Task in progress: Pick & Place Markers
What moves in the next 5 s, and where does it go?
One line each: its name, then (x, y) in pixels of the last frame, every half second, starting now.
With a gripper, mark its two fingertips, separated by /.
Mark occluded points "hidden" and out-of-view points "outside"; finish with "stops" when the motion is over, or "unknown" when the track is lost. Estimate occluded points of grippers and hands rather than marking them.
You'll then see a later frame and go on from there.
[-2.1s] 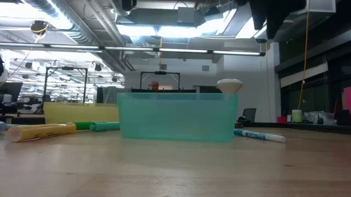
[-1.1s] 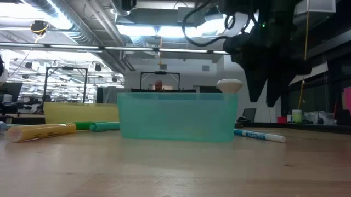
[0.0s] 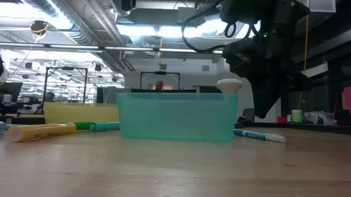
blue and white marker: (257, 135) (257, 135) (258, 135) (263, 135) (269, 135) (270, 134) (271, 134) (271, 134) (271, 134) (271, 134) (275, 133)
robot's right gripper: (260, 115)/(260, 115) (253, 121)/(253, 121) (257, 131)/(257, 131) (269, 133)/(269, 133) (273, 129)/(273, 129) (257, 119)/(261, 119) (250, 130)/(260, 129) (255, 135)/(262, 134) (259, 142)/(262, 141) stops

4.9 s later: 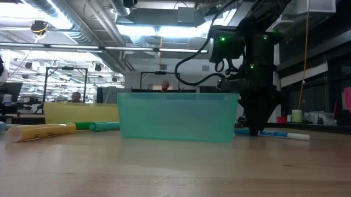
blue and white marker: (271, 134) (281, 122) (269, 88) hidden hidden hidden hidden hidden hidden hidden hidden
robot's right gripper: (260, 142)/(262, 142) (268, 123)/(270, 123) (243, 70)/(245, 71) outside outside outside outside outside outside outside outside

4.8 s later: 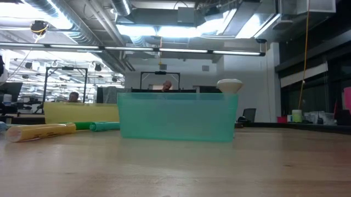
blue and white marker: hidden hidden (121, 69) (109, 81) (102, 99) hidden hidden hidden hidden hidden hidden
robot's left gripper: outside (172, 22)/(173, 20) (135, 67)/(136, 67) (112, 82)/(113, 82) (104, 104)/(106, 104) (100, 106)/(107, 107) (115, 85)/(122, 82) (124, 66)/(131, 61) (114, 58)/(121, 49) (97, 72)/(105, 68) (95, 92)/(103, 91)

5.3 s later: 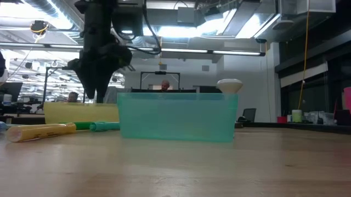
green marker: (82, 126) (82, 126) (82, 126) (80, 124) (78, 120) (75, 116) (106, 78) (160, 18) hidden hidden hidden
robot's left gripper: (91, 99)/(101, 98) (86, 115)/(96, 118) (92, 119)/(102, 121) (93, 126)/(103, 129) (93, 130)/(100, 131) (87, 127)/(90, 128) (110, 93)/(113, 92) (169, 17)/(170, 13) outside outside outside

